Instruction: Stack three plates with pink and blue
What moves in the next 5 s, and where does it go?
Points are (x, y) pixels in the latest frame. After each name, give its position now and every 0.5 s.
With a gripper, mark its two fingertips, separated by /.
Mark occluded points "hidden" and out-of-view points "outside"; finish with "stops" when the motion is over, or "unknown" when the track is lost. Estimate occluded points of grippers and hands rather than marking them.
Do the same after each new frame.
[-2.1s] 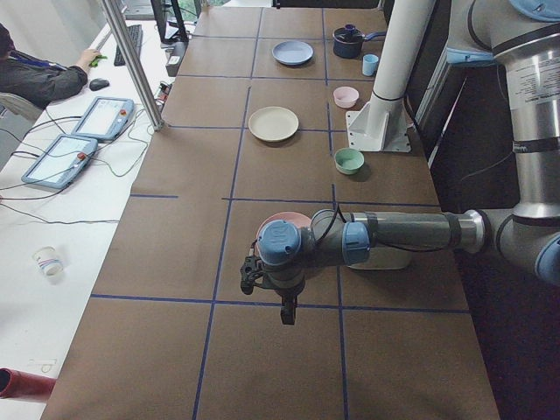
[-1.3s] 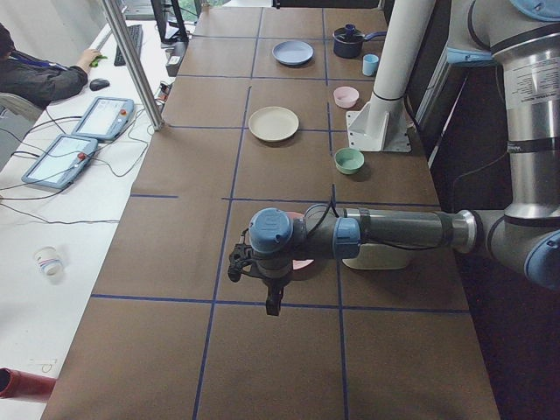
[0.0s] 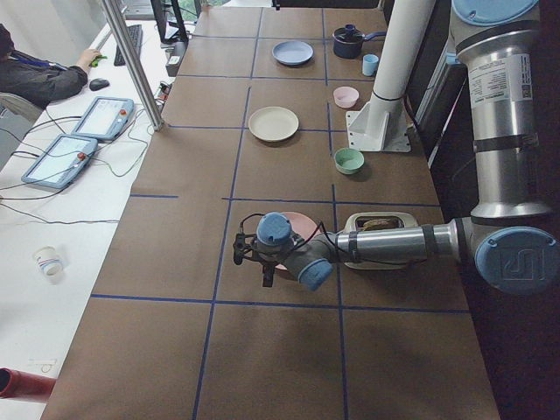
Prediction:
pink plate: (289, 241) (289, 241) (289, 238) (286, 215) (277, 171) (269, 127) (270, 124) stops
right gripper: (267, 286)/(268, 282) (279, 285)/(279, 279) (283, 279)/(283, 275) (280, 251)/(280, 248) (272, 200)/(272, 197) (265, 149)/(265, 147) (262, 154)/(262, 151) (260, 161)/(260, 158) (258, 169)/(258, 165) (265, 233)/(265, 229) (273, 305)/(273, 302)

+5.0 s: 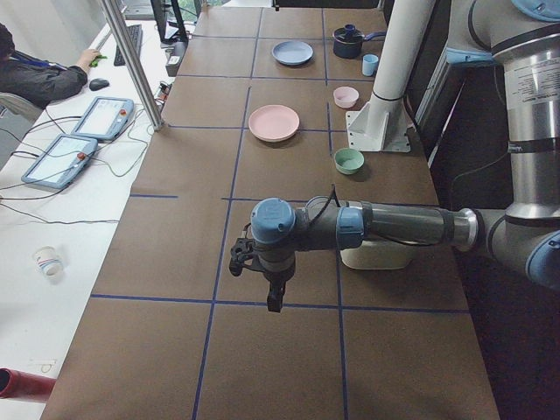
blue plate: (292, 52) (292, 52) (292, 53) (291, 53) (291, 53) (282, 54) (277, 70) (274, 93) (272, 113) (273, 116) (274, 119)
right gripper: (274, 312)/(274, 309) (280, 319)/(280, 317) (284, 324)/(284, 322) (284, 324)/(284, 321) (284, 323)/(284, 320) (283, 320)/(283, 317) (280, 317)/(280, 314) (278, 314)/(278, 311) (277, 312)/(277, 309) (279, 315)/(279, 313) (280, 319)/(280, 316)
left gripper: (277, 11)/(277, 10) (281, 26)/(281, 24) (284, 37)/(284, 35) (287, 40)/(287, 39) (289, 44)/(289, 42) (282, 45)/(282, 43) (279, 59)/(279, 57) (278, 80)/(278, 78) (276, 96)/(276, 93) (268, 81)/(268, 79) (260, 67)/(260, 64)

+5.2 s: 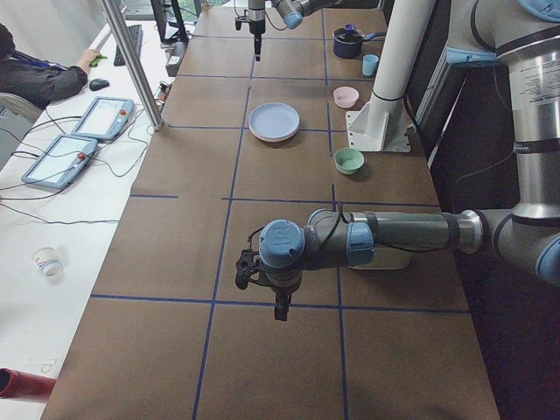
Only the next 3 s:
right gripper: (281, 320)/(281, 318) (283, 320)/(283, 318) (286, 322)/(286, 319) (289, 326)/(289, 323) (291, 327)/(291, 324) stops
left gripper: (257, 61)/(257, 59) (269, 30)/(269, 27) (279, 8)/(279, 7) (284, 10)/(284, 8) stops

